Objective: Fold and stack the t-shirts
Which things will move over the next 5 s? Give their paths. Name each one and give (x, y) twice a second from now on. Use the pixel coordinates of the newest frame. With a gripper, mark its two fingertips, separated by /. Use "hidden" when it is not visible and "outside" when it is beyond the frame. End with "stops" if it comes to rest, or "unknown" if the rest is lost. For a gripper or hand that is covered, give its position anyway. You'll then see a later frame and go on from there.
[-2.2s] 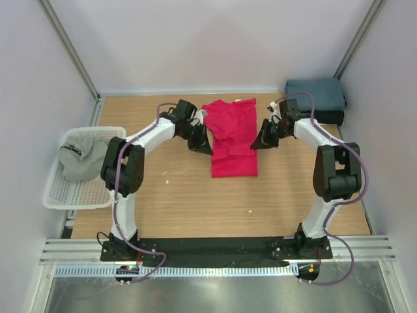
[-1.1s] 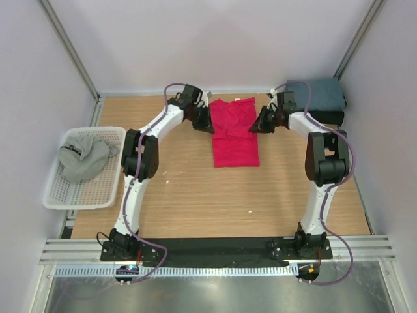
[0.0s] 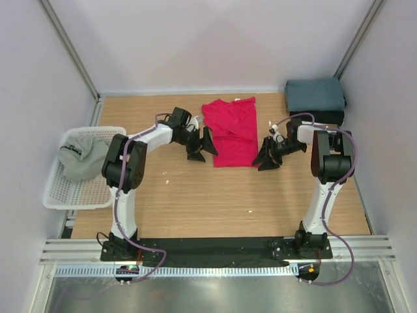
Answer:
robot's left gripper: (206, 160)/(217, 154) (209, 165)/(220, 158) (215, 167)/(223, 161) (216, 167)/(222, 163) (218, 166)/(219, 166) (218, 144)/(218, 144) (217, 149)/(217, 149) (214, 122)/(214, 122) (200, 119)/(211, 119) (206, 134)/(216, 131) (221, 133)/(226, 128)
robot's right gripper: (252, 164)/(258, 169) (253, 165)/(258, 170) (254, 165)/(260, 170) (254, 163)/(258, 166) (256, 164)/(256, 164) (262, 144)/(262, 144) (262, 145)/(262, 145) (256, 119)/(256, 119) (248, 117)/(256, 119) (248, 121)/(256, 122) (256, 122)/(263, 125)

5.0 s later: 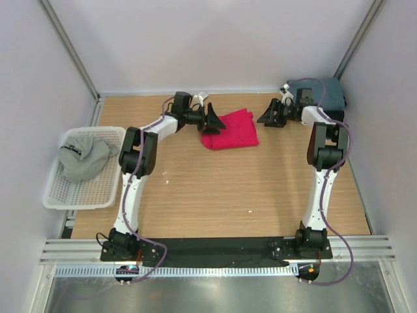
red t-shirt: (230, 131) (230, 131) (229, 131) (239, 128) (255, 120) (279, 92) (295, 89) (304, 87) (308, 89) (317, 86) (318, 89)
robot's left gripper: (221, 133)/(226, 128) (222, 135)/(227, 130) (222, 137)/(227, 132) (222, 136)/(227, 131) (203, 132)/(209, 128) (194, 166)/(200, 164) stops
robot's right gripper: (257, 122)/(263, 125) (252, 122)/(256, 126) (243, 126)/(247, 129) (243, 131)/(244, 131) (265, 115)/(266, 115) (284, 86)/(286, 86) (305, 82)/(306, 81) (319, 78)/(321, 78) (328, 80)/(329, 80) (332, 77)/(340, 75) (321, 82)/(345, 79)

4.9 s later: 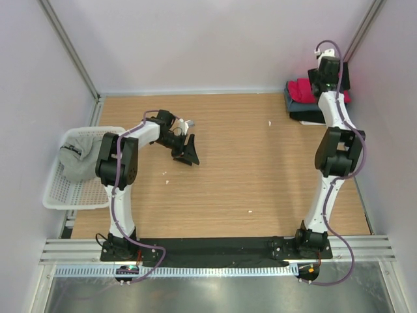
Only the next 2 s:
robot's left gripper: (193, 164)/(199, 163) (174, 128)/(191, 133) (153, 149)/(173, 153) (153, 143)/(174, 146) (146, 134)/(168, 141)
robot's right gripper: (322, 87)/(344, 83) (272, 86)/(292, 85) (252, 142)/(272, 143) (261, 134)/(282, 135) (267, 127)/(289, 129)

